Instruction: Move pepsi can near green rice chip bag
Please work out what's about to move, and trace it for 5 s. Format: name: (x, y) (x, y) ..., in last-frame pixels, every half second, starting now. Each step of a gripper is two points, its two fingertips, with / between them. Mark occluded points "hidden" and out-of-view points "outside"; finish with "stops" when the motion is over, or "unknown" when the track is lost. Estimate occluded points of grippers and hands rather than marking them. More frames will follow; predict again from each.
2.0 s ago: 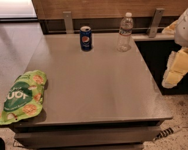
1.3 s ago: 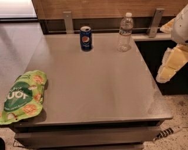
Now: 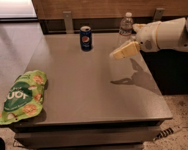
robot gripper: (111, 56)/(134, 26) (103, 50)/(130, 24) (102, 45)/(132, 20) (98, 44)/(127, 21) (90, 44)/(117, 26) (85, 45)/(111, 29) (81, 47)/(106, 32) (76, 45)/(97, 31) (77, 42)/(90, 33) (78, 40)/(86, 34) (77, 41)/(85, 34)

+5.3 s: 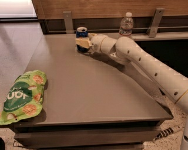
blue pepsi can: (83, 40) (85, 37) (87, 35) (87, 37) (87, 43) (74, 60) (63, 72) (58, 79) (56, 82) (56, 81) (57, 80)
robot gripper: (76, 41)/(85, 35) (78, 38)/(87, 32) (79, 36)/(90, 29) (79, 39)/(91, 30) (78, 47)/(91, 36) (65, 64)/(78, 53) (53, 76)/(67, 64) (47, 83)/(62, 70) (45, 85)/(60, 72) (45, 85)/(60, 71) (44, 84)/(62, 69)

